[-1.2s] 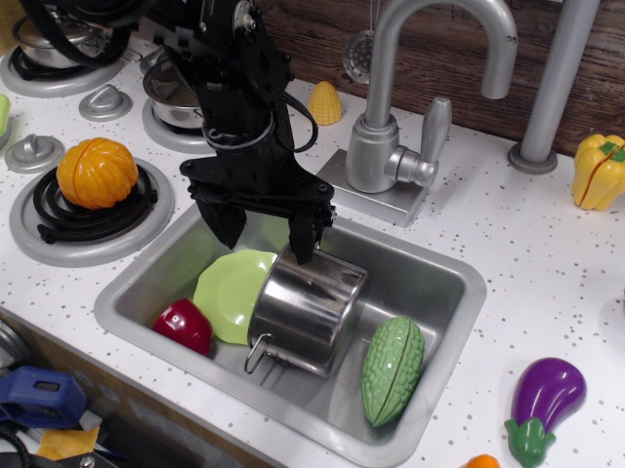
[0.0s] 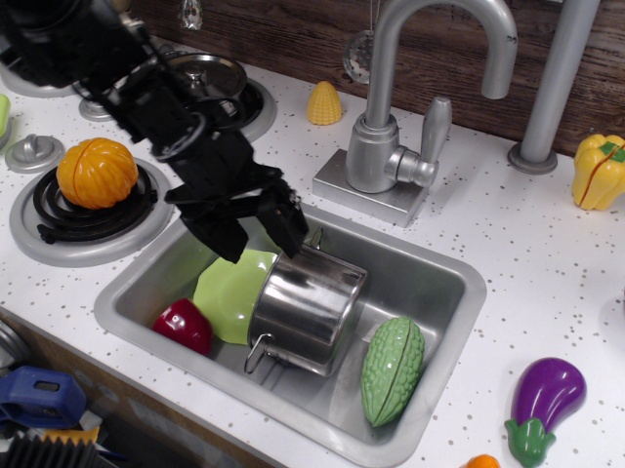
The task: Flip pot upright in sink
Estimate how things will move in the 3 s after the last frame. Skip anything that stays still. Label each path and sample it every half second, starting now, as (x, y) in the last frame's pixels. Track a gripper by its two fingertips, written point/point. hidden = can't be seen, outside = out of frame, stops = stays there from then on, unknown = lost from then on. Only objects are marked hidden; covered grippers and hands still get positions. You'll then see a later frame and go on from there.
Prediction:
stainless steel pot: (307, 310) (307, 310) (309, 313) (315, 316) (274, 307) (237, 293) (263, 316)
light green plate: (240, 296) (240, 296) (242, 296) (243, 296) (245, 298) (260, 298) hidden
dark red toy fruit: (183, 329) (183, 329) (186, 327) (187, 327) (170, 333) stops
black robot gripper: (235, 261)/(294, 256) (252, 287)/(305, 268) (269, 301)/(312, 282) (291, 302)/(308, 293) (282, 281)/(294, 282) (262, 281)/(274, 285) (257, 293)/(296, 299)

